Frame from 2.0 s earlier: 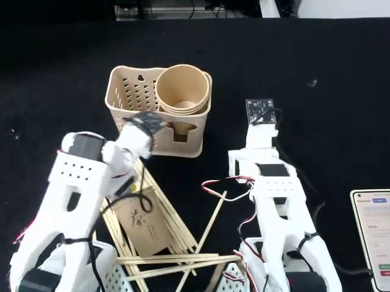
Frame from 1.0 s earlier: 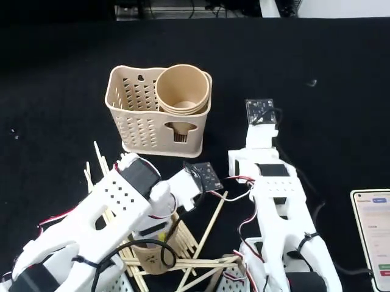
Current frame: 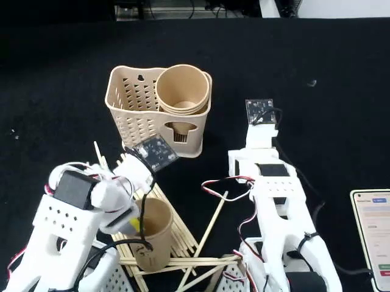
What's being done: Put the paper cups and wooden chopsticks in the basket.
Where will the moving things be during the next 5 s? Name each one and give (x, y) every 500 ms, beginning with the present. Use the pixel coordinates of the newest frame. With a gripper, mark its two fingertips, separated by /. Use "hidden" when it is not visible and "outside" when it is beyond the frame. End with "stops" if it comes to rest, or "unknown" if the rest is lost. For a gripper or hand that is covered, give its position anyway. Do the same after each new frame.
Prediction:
brown paper cup: (151, 234) (146, 232) (148, 234) (154, 232) (148, 218) (142, 221) (142, 220) (128, 207) (115, 193) (123, 140) (132, 86)
left gripper: (136, 231)/(119, 223) (132, 225)/(114, 219) (136, 228)/(119, 222) (144, 225)/(130, 219) (139, 210)/(129, 204) (139, 203)/(132, 196) (138, 201)/(132, 195) (125, 189)/(119, 183) (112, 176)/(106, 170) (114, 131)/(107, 125) (116, 85)/(108, 79)

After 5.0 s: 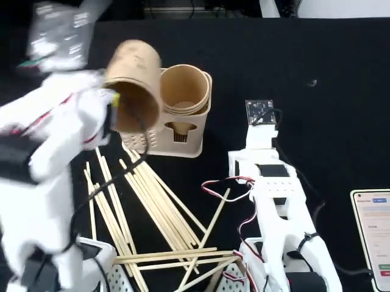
brown paper cup: (132, 86) (158, 82) (166, 96) (172, 84) (178, 79) (182, 91) stops
left gripper: (116, 85)/(108, 79) (143, 78)/(135, 72) (153, 87)/(146, 81) (161, 72)/(153, 66) (167, 61)/(156, 56) (154, 73)/(135, 68) (112, 109)/(94, 106) (76, 151)/(62, 152) (69, 164)/(60, 169) (38, 175)/(31, 182) (38, 175)/(31, 182)
right gripper: (252, 178)/(261, 178) (252, 178)/(261, 178) (252, 178)/(261, 178) (252, 178)/(261, 178) (252, 178)/(261, 178) (252, 178)/(261, 178) (253, 187)/(262, 184) (249, 215)/(256, 207) (233, 251)/(233, 236) (196, 263)/(197, 243) (185, 265)/(186, 248)

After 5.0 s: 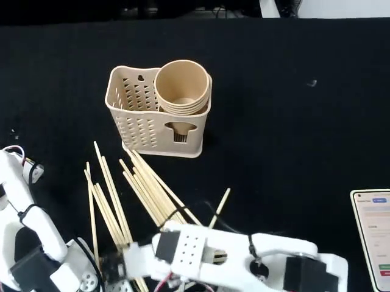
wooden chopstick: (171, 251) (176, 232) (174, 215) (168, 198) (164, 189) (163, 192) stops
wooden chopstick: (175, 255) (184, 235) (190, 222) (193, 215) (196, 211) (197, 212) (197, 212) (196, 212) (195, 212) (194, 210) (194, 207)
wooden chopstick: (187, 262) (167, 247) (161, 241) (166, 239) (168, 239) (168, 241) (167, 246) (164, 251) (160, 251) (162, 232) (163, 215)
wooden chopstick: (204, 239) (204, 238) (204, 238) (204, 239) (204, 240) (205, 242) (205, 242) (204, 241) (200, 238) (192, 230) (192, 228)
left gripper: (38, 175)/(31, 182) (38, 175)/(31, 182) (38, 175)/(31, 182) (37, 175)/(31, 181) (37, 175)/(30, 181) (34, 176)/(27, 183) (23, 181)/(17, 188) (16, 184)/(10, 192) stops
right gripper: (185, 265)/(186, 248) (190, 242)/(191, 231) (193, 232)/(195, 220) (197, 231)/(198, 212) (196, 241)/(196, 219) (191, 265)/(188, 242) (188, 270)/(185, 248) (187, 271)/(185, 252) (188, 259)/(187, 247) (187, 235)/(188, 226) (187, 222)/(189, 213)

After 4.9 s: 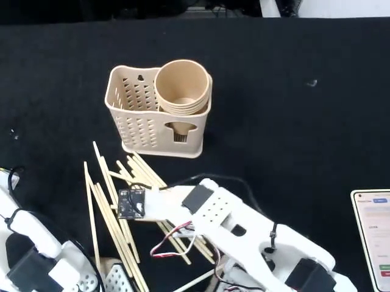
wooden chopstick: (161, 191) (161, 191) (161, 192) (161, 192) (159, 198) (158, 199) (157, 201) (157, 202) (157, 203) (157, 205) (158, 209)
wooden chopstick: (194, 207) (195, 206) (195, 206) (195, 206) (193, 209) (193, 210) (195, 221) (195, 221) stops
wooden chopstick: (163, 215) (162, 215) (162, 215) (162, 214) (162, 216) (161, 218) (161, 221) (161, 224) (161, 225) (161, 227) (163, 232)
wooden chopstick: (190, 224) (199, 242) (208, 257) (213, 263) (213, 263) (213, 263) (213, 263) (212, 263) stops
left gripper: (16, 184)/(10, 192) (20, 182)/(13, 189) (25, 180)/(19, 187) (32, 179)/(25, 187) stops
right gripper: (186, 223)/(187, 214) (189, 221)/(195, 208) (191, 221)/(200, 203) (190, 220)/(199, 201) (188, 220)/(195, 203) (174, 212)/(183, 195) (168, 207)/(177, 192) (163, 222)/(170, 202) (160, 226)/(166, 206) (159, 224)/(165, 207) (161, 222)/(165, 210)

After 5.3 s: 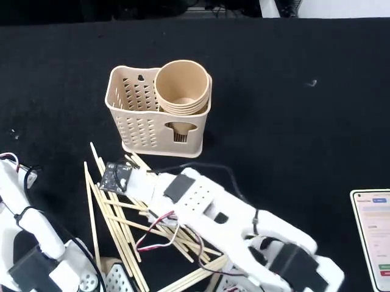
wooden chopstick: (158, 212) (157, 212) (155, 210) (157, 197) (157, 159) (143, 118) (129, 77) (124, 75) (134, 94) stops
wooden chopstick: (196, 226) (196, 225) (197, 223) (196, 210) (182, 168) (156, 118) (129, 67) (124, 67) (147, 97) (151, 97) (152, 97)
left gripper: (32, 179)/(25, 187) (32, 179)/(25, 187) (32, 179)/(25, 187) (32, 179)/(25, 187) (33, 180)/(27, 187) (40, 180)/(33, 187) (46, 180)/(39, 187) stops
right gripper: (163, 220)/(166, 212) (160, 222)/(164, 210) (151, 216)/(154, 206) (154, 202)/(156, 195) (152, 159)/(156, 153) (131, 104)/(137, 98) (110, 48)/(119, 43) (103, 41)/(122, 30) (132, 79)/(152, 66) (175, 210)/(183, 191) (186, 253)/(190, 231)

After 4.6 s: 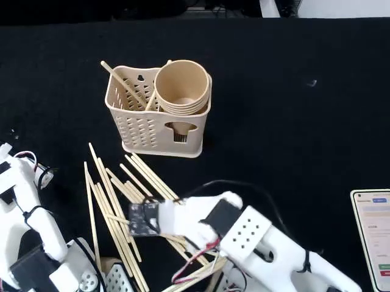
wooden chopstick: (164, 235) (164, 235) (164, 235) (164, 235) (165, 235) (158, 231) (156, 232) (155, 232) (155, 232) (154, 238) (154, 249)
wooden chopstick: (151, 221) (151, 221) (151, 221) (151, 221) (149, 217) (131, 228) (119, 230) (112, 225) (116, 201) (119, 185) (116, 198)
left gripper: (49, 181)/(41, 187) (49, 181)/(41, 187) (43, 182)/(36, 189) (10, 194)/(5, 202) (9, 196)/(4, 204) (10, 196)/(5, 204) (10, 196)/(5, 204) (9, 196)/(4, 204) (9, 196)/(4, 204) (9, 196)/(4, 204) (15, 193)/(10, 201)
right gripper: (186, 245)/(191, 224) (186, 255)/(189, 234) (185, 265)/(185, 245) (174, 260)/(174, 240) (163, 251)/(164, 231) (165, 253)/(166, 243) (165, 245)/(166, 237) (163, 235)/(165, 224) (153, 231)/(157, 209) (148, 236)/(152, 214) (159, 242)/(163, 221)

